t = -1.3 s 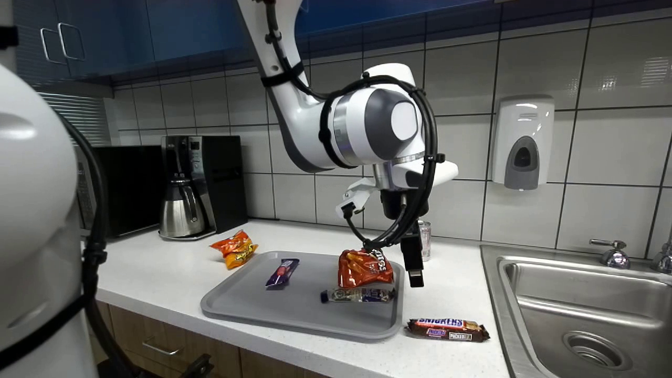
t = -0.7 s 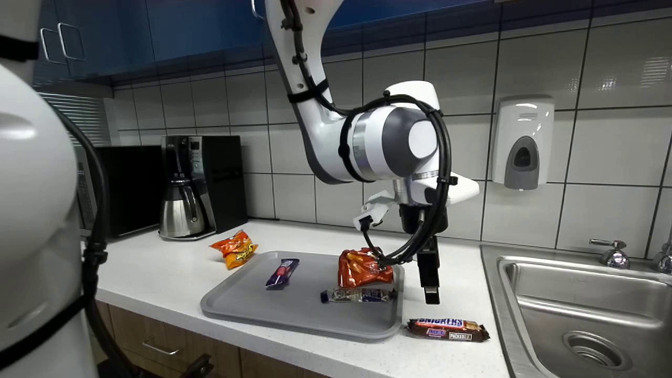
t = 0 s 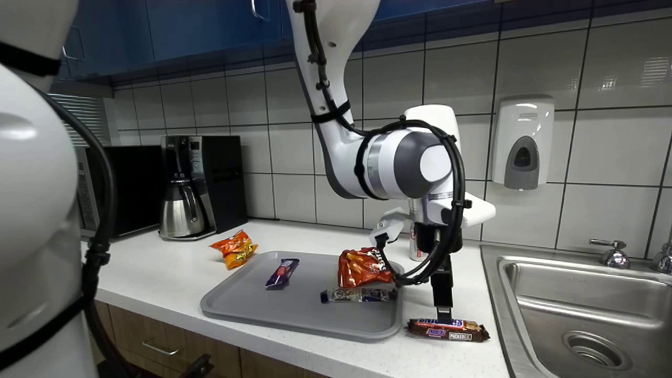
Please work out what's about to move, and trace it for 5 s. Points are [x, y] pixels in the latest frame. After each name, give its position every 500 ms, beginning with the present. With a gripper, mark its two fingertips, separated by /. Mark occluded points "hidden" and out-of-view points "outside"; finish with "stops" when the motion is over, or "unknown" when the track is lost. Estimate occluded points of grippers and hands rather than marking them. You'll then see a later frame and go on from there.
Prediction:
Snickers candy bar: [447, 330] [447, 330] [447, 330] [448, 328] [452, 322] [448, 310] [416, 294] [368, 290] [353, 295] [347, 302] [346, 308]
gripper: [447, 323]/[442, 295] [446, 332]/[439, 304] [448, 340]/[440, 310] [448, 339]/[442, 321] [449, 330]/[448, 325] [449, 317]/[447, 312] [416, 301]/[413, 296] [366, 294]/[364, 290] [342, 298]/[341, 294] [344, 308]/[343, 304] [343, 319]/[343, 313]

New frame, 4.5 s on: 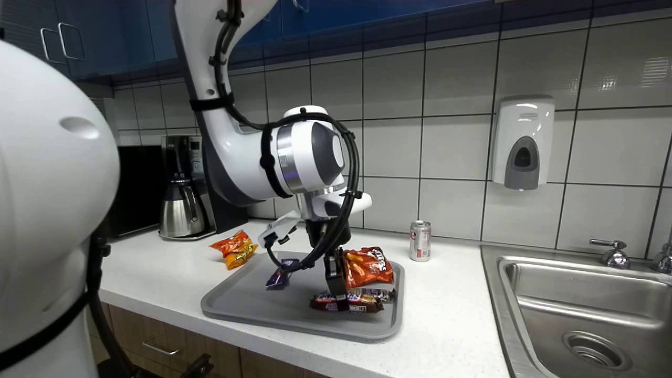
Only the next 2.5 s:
Snickers candy bar: [346, 302] [346, 308] [346, 314] stops
gripper: [344, 309]/[343, 304] [343, 320]/[343, 312] [345, 316]/[344, 295] [360, 290]/[349, 269] [365, 268]/[343, 252] [343, 254]/[312, 240]

